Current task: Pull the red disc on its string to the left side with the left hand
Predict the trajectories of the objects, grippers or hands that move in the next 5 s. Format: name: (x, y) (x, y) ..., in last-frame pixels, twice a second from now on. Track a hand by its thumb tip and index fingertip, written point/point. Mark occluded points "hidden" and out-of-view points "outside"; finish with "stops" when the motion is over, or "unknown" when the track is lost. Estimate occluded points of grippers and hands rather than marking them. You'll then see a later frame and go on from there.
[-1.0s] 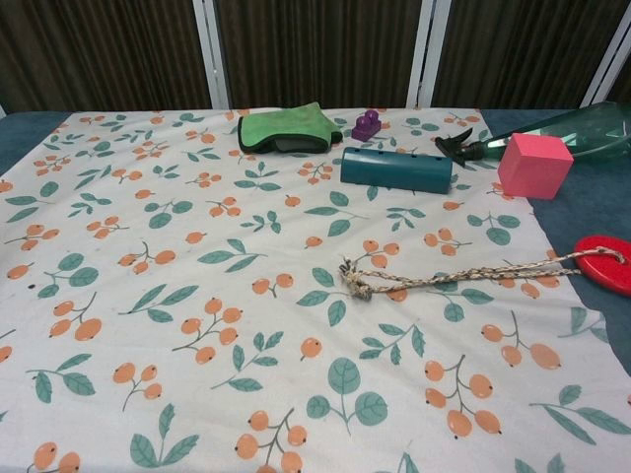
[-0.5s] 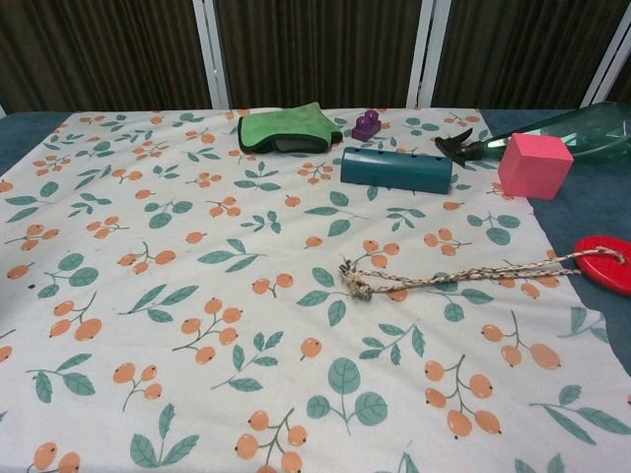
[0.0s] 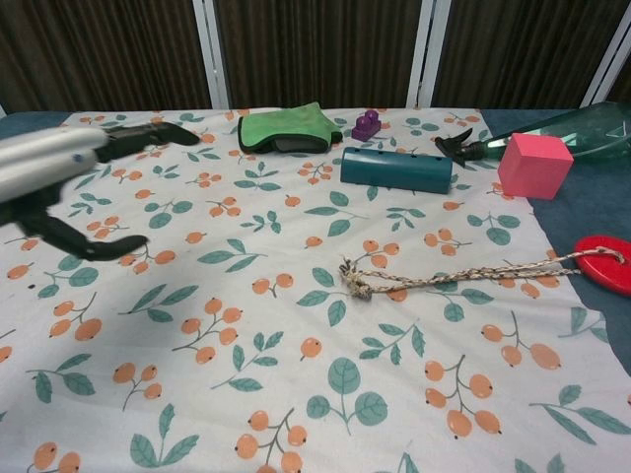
red disc: (609, 264) (609, 264) (609, 264) (609, 264) (609, 264) (609, 264) (499, 267) (260, 259) (40, 242) stops
beige knotted string: (463, 275) (463, 275) (463, 275) (463, 275) (463, 275) (468, 273) (355, 247) (149, 215) (20, 225) (20, 229) (26, 223)
robot hand: (146, 239)/(198, 140) (327, 307)/(383, 221) (363, 311)/(411, 236) (370, 315)/(402, 273) (372, 300)/(384, 288) (361, 282)/(361, 276) (235, 223)/(234, 218) (79, 164)/(81, 157) outside outside outside

